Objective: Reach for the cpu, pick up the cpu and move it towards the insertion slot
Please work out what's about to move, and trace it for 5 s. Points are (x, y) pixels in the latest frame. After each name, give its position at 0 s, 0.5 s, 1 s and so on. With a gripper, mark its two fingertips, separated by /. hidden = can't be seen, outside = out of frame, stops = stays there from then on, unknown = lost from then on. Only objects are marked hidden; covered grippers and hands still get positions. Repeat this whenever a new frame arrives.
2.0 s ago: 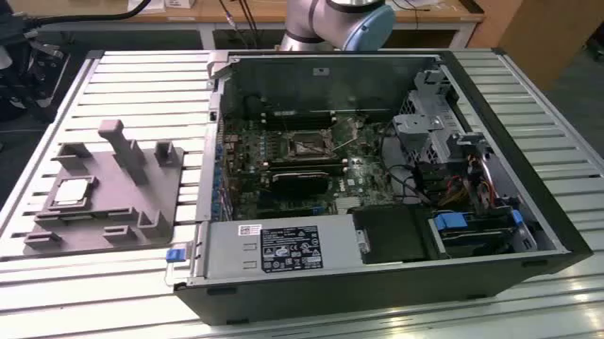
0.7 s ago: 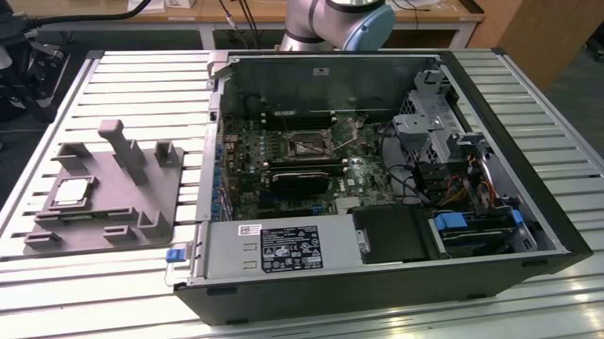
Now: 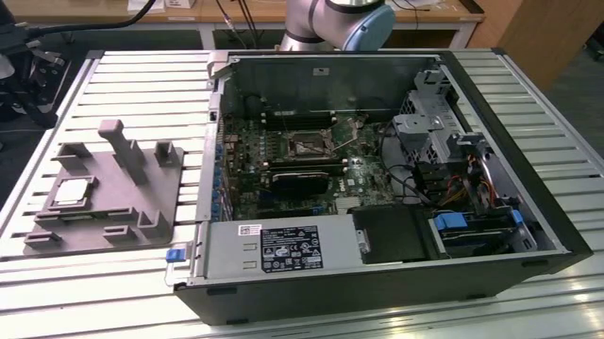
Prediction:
gripper: (59, 124)/(59, 124) (59, 129)/(59, 129) (60, 133)/(60, 133) (61, 137)/(61, 137) (63, 141)/(62, 141) (60, 145)/(60, 145) (57, 150)/(57, 150) (57, 154)/(56, 154) (56, 158)/(55, 158) (57, 162)/(57, 162) (58, 165)/(58, 165)

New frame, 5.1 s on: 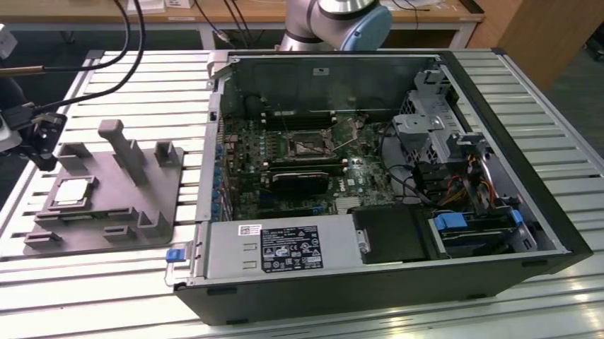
gripper: (59, 166)/(58, 166) (60, 169)/(60, 169) (63, 173)/(63, 173) (66, 176)/(65, 176) (69, 180)/(68, 180) (72, 183)/(71, 183) (74, 186)/(74, 186) (76, 189)/(76, 189) (76, 190)/(76, 190) (77, 190)/(76, 190) (83, 189)/(69, 190)

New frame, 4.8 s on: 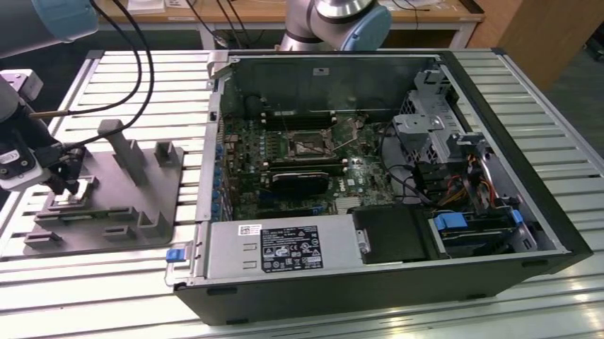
gripper: (81, 189)/(72, 190) (86, 189)/(66, 190) (90, 188)/(61, 190) (92, 184)/(61, 186) (92, 186)/(61, 188) (93, 188)/(62, 190) stops

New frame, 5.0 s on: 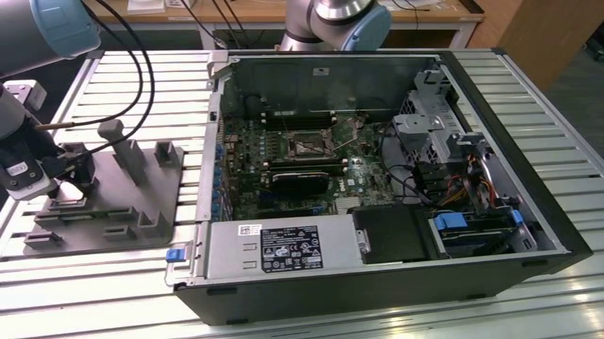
silver square CPU: (72, 191) (70, 190) (66, 187) (61, 184) (56, 178) (51, 173) (45, 167) (39, 160) (31, 152) (24, 143) (16, 135)
gripper: (94, 191)/(65, 193) (93, 191)/(66, 193) (90, 187)/(62, 189) (87, 183)/(58, 185) (83, 178)/(53, 180) (78, 173)/(48, 175) (73, 167)/(42, 169) (67, 160)/(35, 163) (61, 153)/(28, 155) (54, 144)/(20, 146) (46, 136)/(11, 138)

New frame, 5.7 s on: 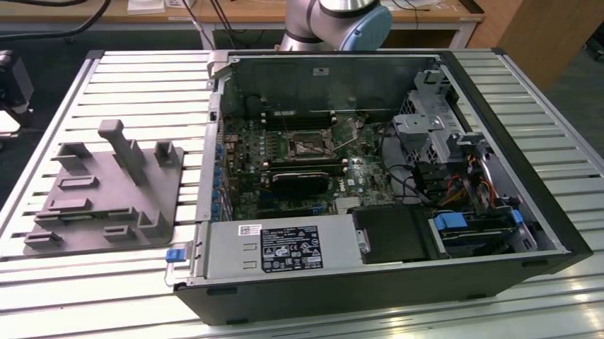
silver square CPU: (5, 122) (2, 118) hidden hidden hidden hidden hidden (1, 92) (7, 91) (14, 91) (25, 91)
gripper: (36, 124)/outside (28, 114)/outside (20, 105)/outside (12, 96)/outside (10, 93)/outside (13, 93)/outside (20, 93)/outside (29, 93)/outside (39, 93)/outside (49, 92)/(9, 94) (60, 92)/(20, 93)

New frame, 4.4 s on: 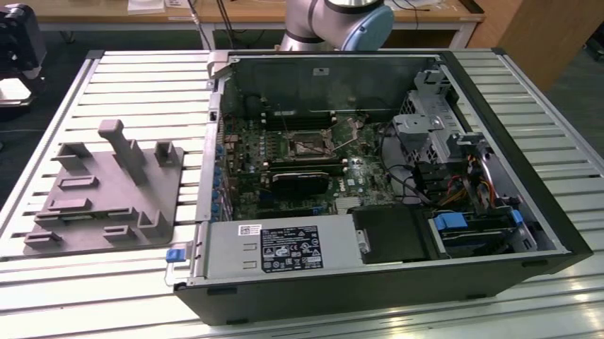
silver square CPU: (12, 91) (23, 91) (33, 91) (44, 90) (55, 89) (66, 89) (76, 89) (86, 89) (96, 88) (106, 87) (116, 87)
gripper: (47, 92)/(7, 94) (58, 92)/(18, 93) (68, 92)/(28, 93) (78, 92)/(39, 93) (89, 91)/(50, 92) (99, 91)/(60, 92) (109, 91)/(70, 92) (119, 91)/(80, 91) (128, 90)/(90, 91) (137, 90)/(99, 91) (146, 90)/(109, 90)

